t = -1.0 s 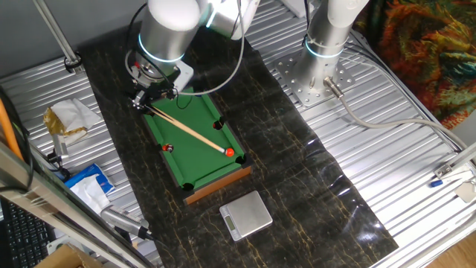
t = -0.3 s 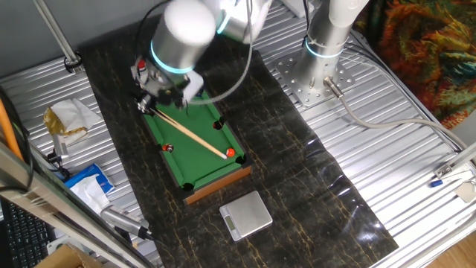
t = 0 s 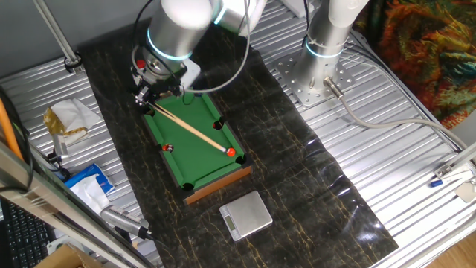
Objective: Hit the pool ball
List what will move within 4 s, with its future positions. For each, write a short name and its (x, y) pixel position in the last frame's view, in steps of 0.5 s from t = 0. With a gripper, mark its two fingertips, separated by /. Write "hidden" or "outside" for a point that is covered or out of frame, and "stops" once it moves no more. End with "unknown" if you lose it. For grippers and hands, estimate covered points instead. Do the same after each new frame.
orange pool ball: (231, 152) (232, 153) (235, 156) (239, 159) hidden hidden hidden hidden hidden
wooden pool cue: (182, 124) (185, 123) (188, 126) (189, 130) (188, 131) (187, 131) (185, 134) (185, 137) (182, 141)
gripper: (145, 97)/(142, 101) (149, 95)/(146, 98) (152, 100)/(149, 104) (153, 102)/(150, 106) (153, 102)/(150, 105) (154, 102)/(150, 105) (156, 107)/(152, 110) (158, 111)/(154, 113) (158, 112)/(154, 114)

